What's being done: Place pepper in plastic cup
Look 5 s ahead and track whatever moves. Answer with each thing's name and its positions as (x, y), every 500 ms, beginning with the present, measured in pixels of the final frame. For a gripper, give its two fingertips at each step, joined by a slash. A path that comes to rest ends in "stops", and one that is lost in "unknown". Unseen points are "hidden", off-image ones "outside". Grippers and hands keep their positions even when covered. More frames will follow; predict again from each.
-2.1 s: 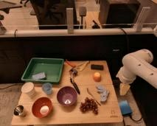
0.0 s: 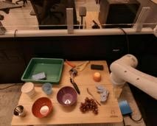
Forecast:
robot gripper: (117, 98)/(115, 95) (111, 100)/(110, 96) (108, 99)/(107, 96) (100, 90)/(98, 87) (92, 81)/(90, 78) (83, 73)/(82, 70) (77, 65)/(75, 63) (76, 65)/(74, 62) (75, 65)/(72, 62) (71, 66)/(68, 62) (69, 69)/(66, 64)

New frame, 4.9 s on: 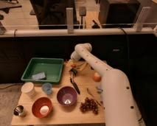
red chili pepper: (70, 64) (70, 64) (70, 64) (70, 65) (70, 65) (70, 65) (70, 65) (72, 64) (73, 63) (73, 61) (72, 61)
robot gripper: (69, 68)/(66, 64) (68, 71)/(67, 64) (68, 72)/(68, 65) (69, 72)/(69, 66) (70, 71)/(70, 66) (71, 71)/(71, 67) (72, 70)/(73, 67) (75, 68)/(75, 66) (76, 67)/(76, 64) (77, 65)/(77, 62) (77, 64)/(77, 61)

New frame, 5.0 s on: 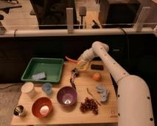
red chili pepper: (72, 61) (66, 62) (58, 67) (54, 73) (50, 77) (48, 80) (46, 83) (46, 84) stops
robot gripper: (77, 64)/(77, 61) (73, 64)/(72, 61) (66, 68)/(64, 65) (62, 73)/(60, 69) (59, 76)/(56, 73) (56, 79)/(53, 75) (54, 82)/(51, 78) (55, 83)/(52, 79) (56, 83)/(53, 80) (54, 83)/(51, 80) (53, 84)/(51, 81)

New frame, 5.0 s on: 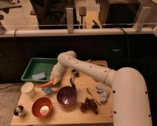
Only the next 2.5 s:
robot gripper: (53, 84)/(51, 81) (55, 86)/(50, 78) (58, 89)/(49, 75) stops

